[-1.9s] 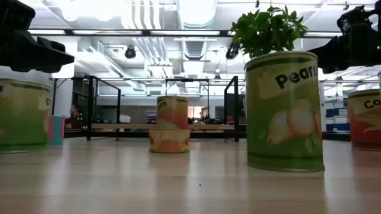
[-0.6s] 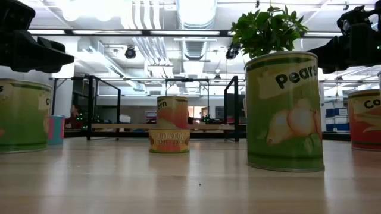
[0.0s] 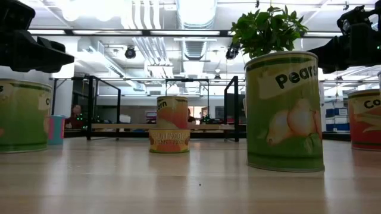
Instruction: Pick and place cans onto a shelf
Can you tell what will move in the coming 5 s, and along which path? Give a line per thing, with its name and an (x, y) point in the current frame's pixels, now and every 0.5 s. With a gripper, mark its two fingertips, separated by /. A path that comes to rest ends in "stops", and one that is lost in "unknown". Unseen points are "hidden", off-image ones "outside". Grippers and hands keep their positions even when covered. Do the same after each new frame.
robot's left gripper: (71, 60)/(71, 60) (72, 60)/(72, 60) (75, 14)/(75, 14) outside outside outside outside (109, 10)/(109, 10) (121, 76)/(121, 76) (81, 91)/(81, 91) (67, 97)/(67, 97)
robot's right gripper: (294, 66)/(294, 66) (294, 66)/(294, 67) (294, 63)/(294, 63) (293, 32)/(293, 32) (299, 1)/(298, 2) outside outside stops

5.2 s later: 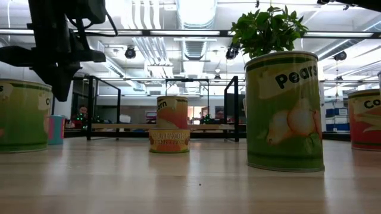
blue and pink can: (54, 130) (54, 130) (54, 130) (54, 130) (61, 126) (95, 103) (129, 80) (133, 90) (130, 108) (129, 112) (130, 113)
robot's left gripper: (63, 101)/(63, 101) (56, 101)/(70, 101) (35, 111)/(63, 114) (33, 118)/(62, 121) (40, 120)/(66, 121) (94, 73)/(114, 68) (132, 65)/(146, 64) (132, 94)/(141, 96) (124, 105)/(138, 108) (123, 107)/(139, 110) (136, 87)/(150, 88)

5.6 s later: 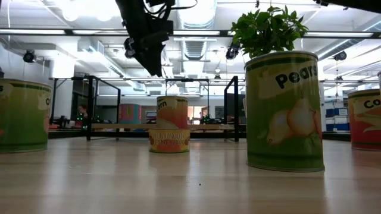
blue and pink can: (130, 114) (130, 114) (130, 114) (128, 114) (124, 114) stops
robot's left gripper: (154, 74)/(159, 76) (147, 90)/(148, 90) (139, 98)/(139, 98) (131, 105)/(131, 105) (128, 105)/(128, 105) (128, 99)/(128, 99) (152, 56)/(152, 56) (129, 20)/(129, 20) outside outside outside
robot's right gripper: outside outside outside outside outside outside outside outside (243, 19)/(243, 19) (248, 24)/(248, 25) (253, 38)/(252, 38)

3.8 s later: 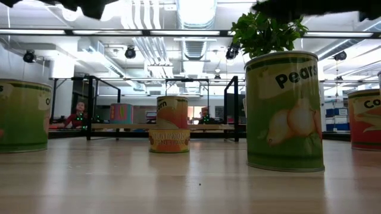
red corn can: (173, 120) (173, 120) (173, 120) (173, 120) (173, 120) (173, 120) (173, 120) (173, 120) (173, 120) (172, 120) (167, 111)
robot's left gripper: outside (102, 3)/(102, 3) outside outside outside outside outside stops
robot's right gripper: (248, 11)/(248, 11) (248, 26)/(248, 26) (250, 31)/(250, 32) (254, 46)/(253, 47) (251, 45)/(251, 45) (209, 33)/(208, 36) (187, 66)/(190, 67) (181, 71)/(185, 73) (178, 96)/(183, 97) (174, 108)/(179, 107) (173, 97)/(177, 98)

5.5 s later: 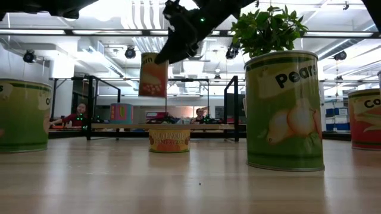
red corn can: (154, 75) (152, 87) (161, 105) (160, 106) (160, 106) (160, 107) (161, 108) (163, 109) stops
robot's left gripper: outside outside outside outside outside outside outside outside outside outside (110, 15)/(110, 15)
robot's right gripper: (157, 61)/(161, 65) (156, 78)/(159, 78) (161, 95)/(164, 94) (168, 70)/(171, 71) (160, 84)/(160, 84) (166, 110)/(166, 110) (159, 100)/(159, 100) (158, 97)/(158, 97) (159, 84)/(159, 84) (177, 27)/(177, 27) (210, 13)/(210, 13)

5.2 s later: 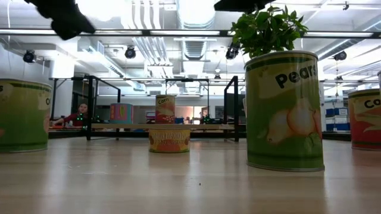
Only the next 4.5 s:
robot's left gripper: (94, 33)/(94, 33) (47, 27)/(47, 27) (31, 55)/(29, 50) (31, 73)/(22, 56) (20, 86)/(14, 76) (6, 89)/(13, 82) (27, 76)/(32, 66) (17, 74)/(28, 69) (17, 76)/(28, 71) (16, 83)/(26, 82)
robot's right gripper: (215, 7)/(215, 7) (217, 11)/(217, 11) (217, 10)/(217, 10) (219, 18)/(219, 18) stops

